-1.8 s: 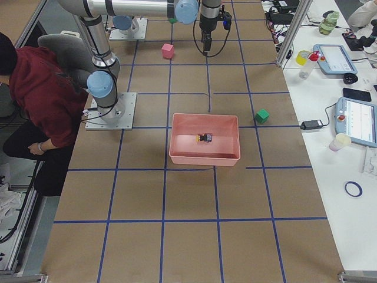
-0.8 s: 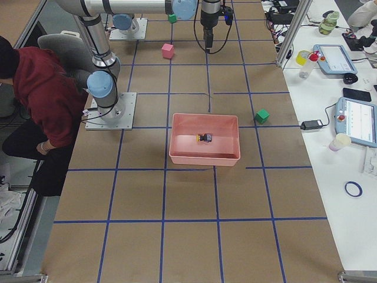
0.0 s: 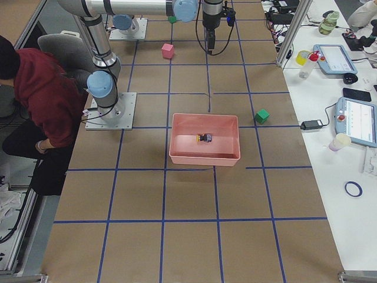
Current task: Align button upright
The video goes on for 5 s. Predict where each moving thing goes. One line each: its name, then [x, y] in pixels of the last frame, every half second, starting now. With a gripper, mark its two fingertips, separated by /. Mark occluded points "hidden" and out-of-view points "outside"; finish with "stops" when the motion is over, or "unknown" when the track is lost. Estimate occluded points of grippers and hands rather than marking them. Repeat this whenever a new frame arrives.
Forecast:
yellow-capped push button: [204, 138] [204, 138] [204, 138] [204, 138] [204, 138] [204, 138] [204, 138] [206, 139] [210, 135] [217, 118] [224, 100]
robot's right gripper: [208, 41]/[209, 53] [210, 45]/[211, 57] [214, 66]/[215, 80] [205, 95]/[202, 110] [203, 117]/[199, 132] [202, 128]/[199, 142] [201, 133]/[198, 147] [200, 136]/[198, 145] [206, 137]/[205, 143] [216, 124]/[215, 130] [222, 100]/[221, 105]

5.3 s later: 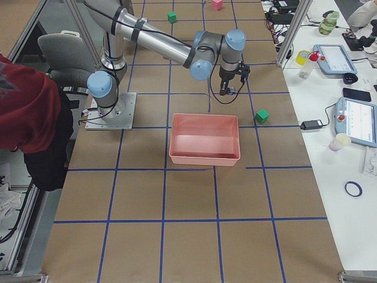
yellow-capped push button: [228, 91] [227, 78] [225, 68] [222, 65] [219, 61] stops
robot's right gripper: [223, 88]/[222, 93] [224, 75]/[222, 79] [221, 64]/[219, 68] [218, 57]/[216, 61] [215, 57]/[213, 61] [216, 56]/[214, 62] [212, 46]/[209, 56] [203, 43]/[201, 54] [199, 39]/[198, 51] [199, 40]/[200, 51] [201, 38]/[202, 50]

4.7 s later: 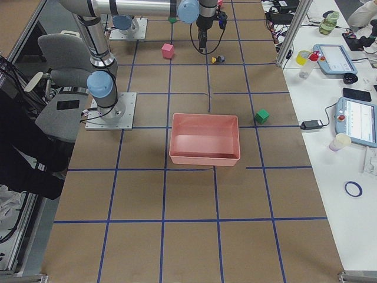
robot's left gripper: outside outside outside outside [196, 10]/[199, 17] [198, 30]/[201, 37] [203, 43]/[207, 50] [211, 52]/[216, 59] [214, 56]/[218, 63] stops

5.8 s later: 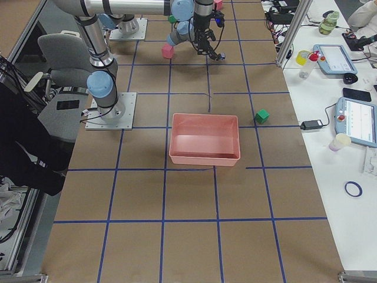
yellow-capped push button: [219, 57] [218, 51] [216, 48] [212, 51] [209, 54] [210, 56] [211, 58] stops
robot's left gripper: [217, 56]/[219, 59] [219, 47]/[220, 50] [210, 47]/[212, 50] [203, 54]/[206, 56] [207, 54]/[210, 56] [208, 56]/[211, 58] [207, 55]/[212, 58] [208, 38]/[217, 43] [203, 5]/[208, 11] outside outside

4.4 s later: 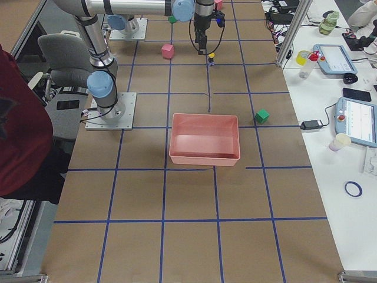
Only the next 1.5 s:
robot's right gripper: [197, 44]/[200, 54] [197, 44]/[200, 54] [198, 45]/[200, 55] [207, 47]/[209, 57]

